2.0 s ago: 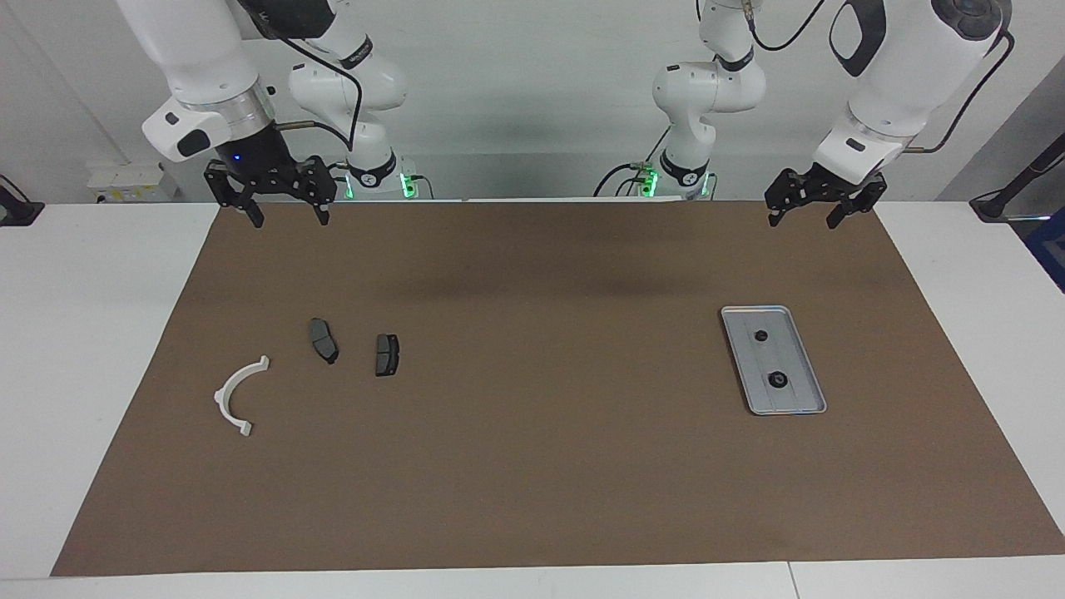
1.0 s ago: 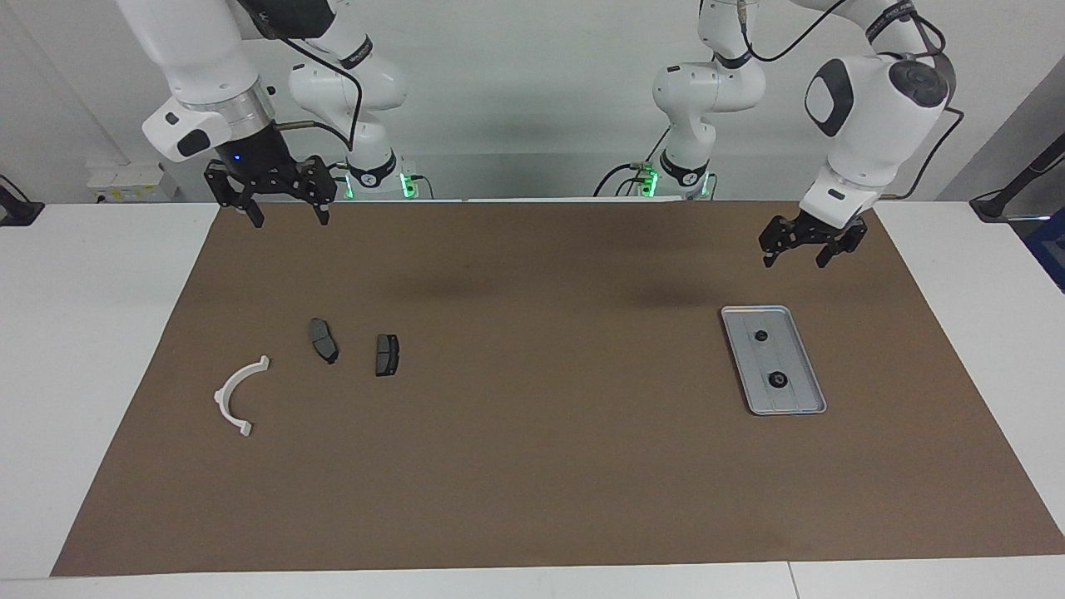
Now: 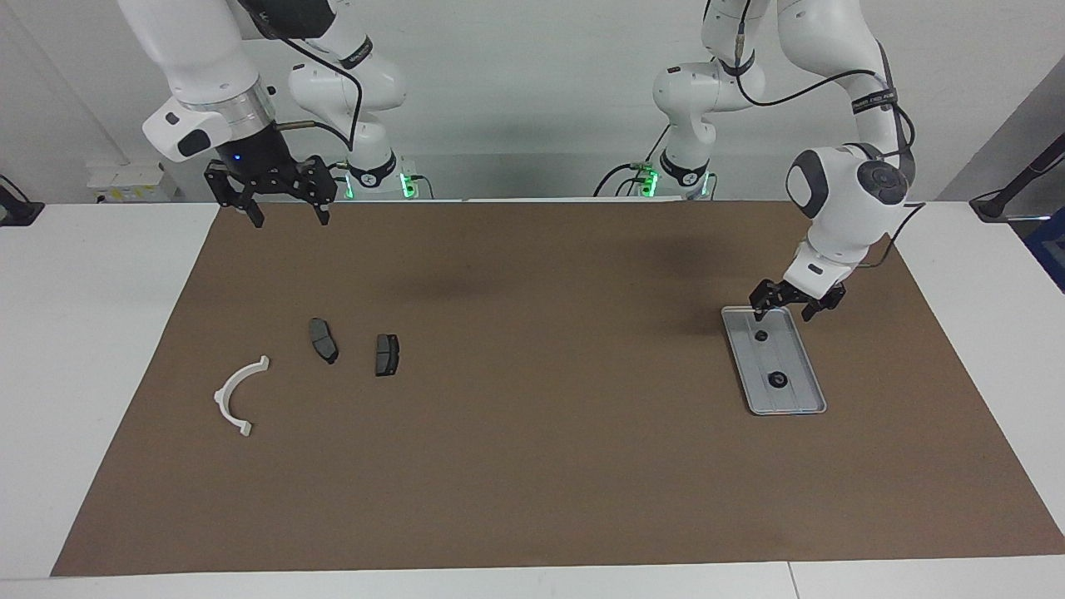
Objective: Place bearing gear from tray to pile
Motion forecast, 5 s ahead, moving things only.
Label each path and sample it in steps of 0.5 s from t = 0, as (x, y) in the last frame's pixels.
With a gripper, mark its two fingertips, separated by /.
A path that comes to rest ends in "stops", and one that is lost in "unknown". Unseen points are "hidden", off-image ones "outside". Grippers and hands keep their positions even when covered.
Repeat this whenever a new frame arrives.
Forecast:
small black bearing gear: (761, 334) (761, 334) (761, 334) (761, 334) (761, 334) (763, 336) (758, 339) (693, 343) (615, 353) (601, 365) (597, 369)
robot's left gripper: (761, 319)/(805, 318) (754, 330)/(797, 330) (751, 334)/(794, 334) (749, 335)/(792, 335) (748, 338)/(787, 339) (758, 341)/(772, 341) (777, 338)/(789, 338) (676, 345)/(687, 343) (601, 363)/(611, 360) (595, 374)/(606, 371) (593, 376)/(606, 372)
robot's right gripper: (262, 223)/(322, 221) (261, 223)/(321, 221) (261, 223)/(322, 221) (263, 223)/(323, 221) (262, 223)/(323, 221) (263, 223)/(323, 221) (264, 221)/(324, 219) (266, 222)/(325, 220) (270, 236)/(329, 234) (297, 274)/(352, 273) (338, 327)/(389, 326)

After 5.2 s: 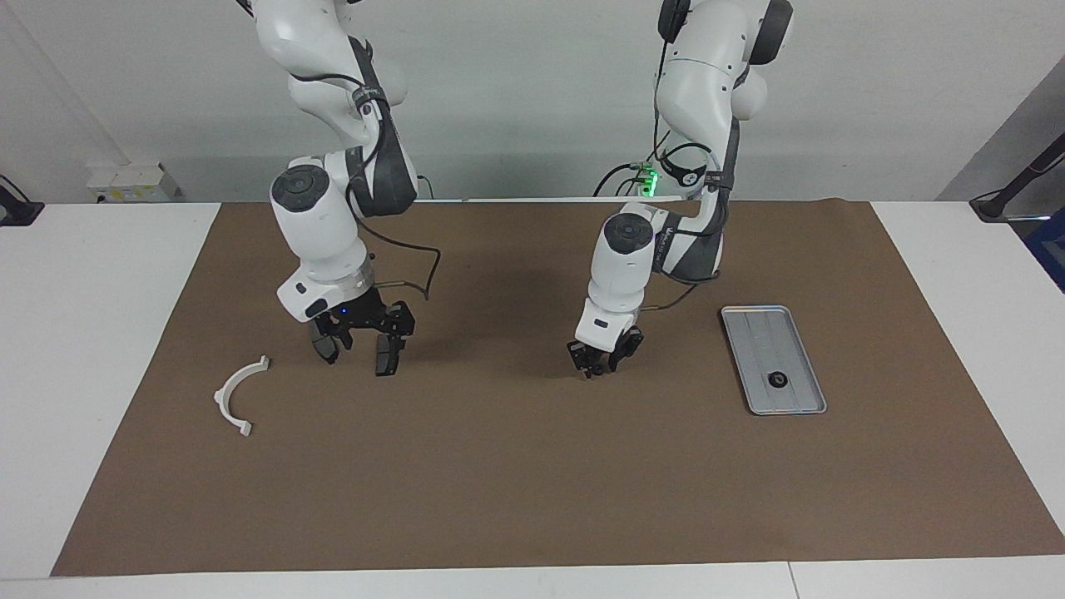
larger black bearing gear: (777, 379) (777, 379) (777, 379) (777, 379) (777, 379) (777, 379) (777, 379) (777, 379) (777, 379) (780, 378) (794, 361)
robot's left gripper: (589, 377)/(610, 371) (632, 386)/(676, 375) (767, 363)/(817, 360) (773, 359)/(820, 359) (763, 369)/(808, 370) (765, 372)/(808, 373) (764, 378)/(807, 379) (765, 380)/(805, 381) (769, 383)/(797, 384) (775, 384)/(791, 384) (798, 368)/(816, 369)
robot's right gripper: (351, 347)/(401, 347) (376, 367)/(423, 368) (411, 357)/(457, 360) (466, 339)/(513, 341) (509, 341)/(556, 349) (542, 347)/(589, 357) (564, 346)/(612, 355) (580, 348)/(626, 355) (587, 355)/(633, 361) (578, 358)/(622, 365) (574, 361)/(614, 368)

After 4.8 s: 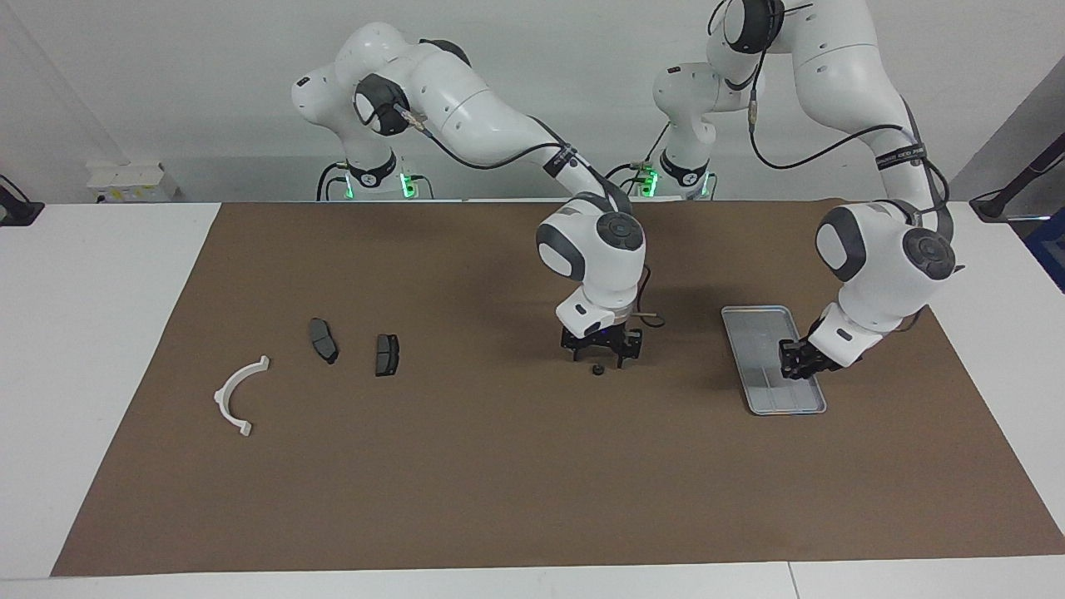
small black bearing gear: (597, 369) (597, 369) (597, 369) (591, 368) (574, 375) (511, 394) (426, 412) (357, 423) (324, 423) (303, 424) (303, 423)
larger black bearing gear: (790, 371) (800, 343) (792, 346) (788, 348) (785, 348) (722, 345) (624, 347) (585, 357) stops
robot's left gripper: (787, 375)/(804, 376) (800, 346)/(819, 345) (790, 349)/(808, 348) (788, 351)/(806, 350) (786, 351)/(804, 350) (742, 352)/(759, 350) (600, 346)/(616, 343) (581, 367)/(597, 363) stops
robot's right gripper: (577, 359)/(618, 366) (572, 363)/(612, 370) (582, 366)/(603, 370) (588, 367)/(599, 369) (572, 373)/(583, 376) (511, 389)/(523, 391) (414, 409)/(427, 410) (342, 419)/(355, 418) (318, 419)/(331, 418) (296, 422)/(309, 420) (296, 421)/(308, 419)

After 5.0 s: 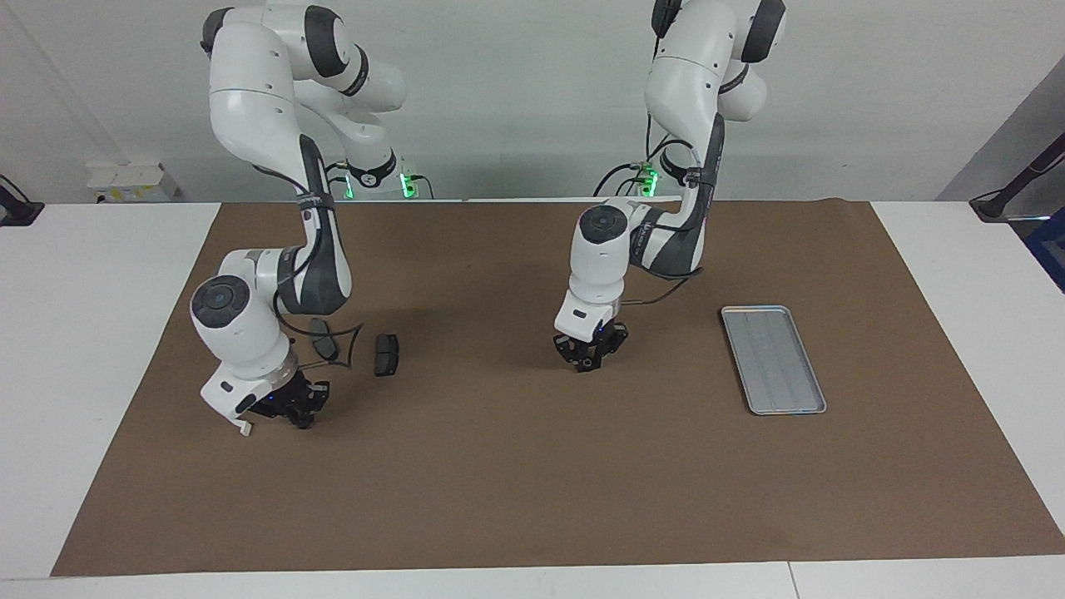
robot's left gripper: (580, 371)/(595, 367) (576, 375)/(614, 365) (674, 369)/(725, 355) (805, 298)/(865, 293) (797, 259)/(853, 256) (801, 249)/(857, 247) (805, 230)/(861, 228) (804, 216)/(861, 215) stops
robot's right gripper: (296, 421)/(308, 419) (289, 423)/(309, 421) (274, 420)/(326, 412) (330, 378)/(382, 376) (452, 326)/(502, 335) (511, 308)/(558, 320) (542, 333)/(586, 349) (554, 347)/(598, 362) (561, 351)/(604, 365) (559, 360)/(601, 373) (566, 363)/(597, 373)

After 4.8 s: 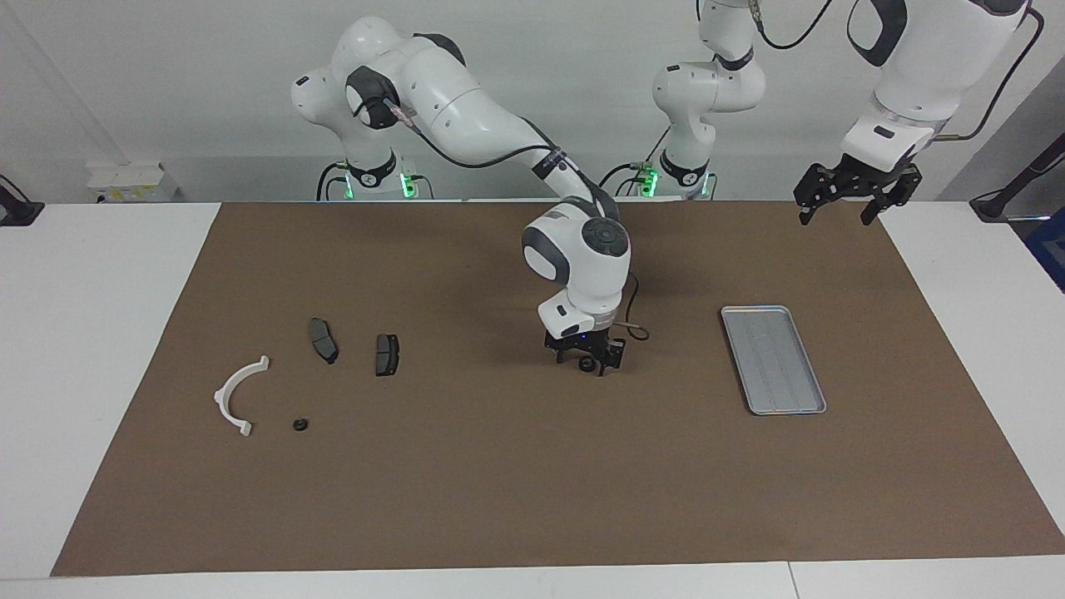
larger black bearing gear: (586, 363) (585, 362) (584, 361) (575, 363) (533, 366) (460, 370) (390, 386) (352, 396) (344, 396) stops
robot's left gripper: (808, 220)/(865, 219) (807, 219)/(864, 218) (804, 219)/(860, 218) (794, 217)/(851, 221) stops
robot's right gripper: (561, 361)/(600, 373) (569, 363)/(595, 371) (577, 363)/(593, 368) (571, 364)/(586, 370) (528, 364)/(546, 370) (448, 368)/(468, 371) (371, 388)/(392, 388) (338, 406)/(357, 404) (335, 400)/(354, 399) stops

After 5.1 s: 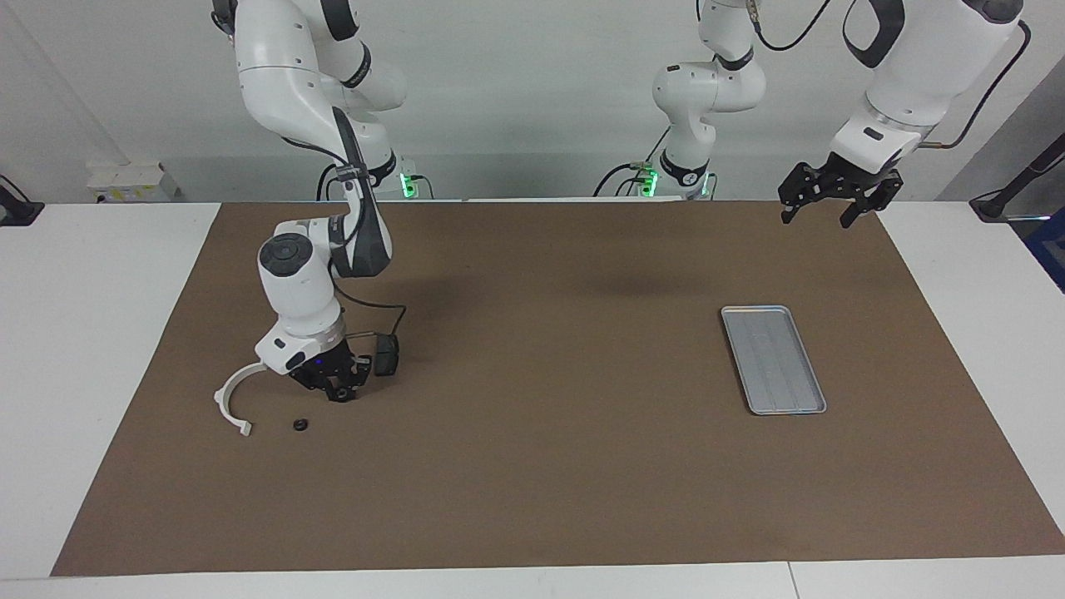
robot's right gripper: (332, 398)/(350, 397) (332, 400)/(353, 398) (313, 389)/(362, 385) (299, 363)/(352, 360) (288, 333)/(344, 331) (289, 280)/(346, 277) (292, 230)/(350, 227) (283, 198)/(342, 195) (283, 201)/(341, 198) (284, 213)/(342, 210) (278, 214)/(337, 211)

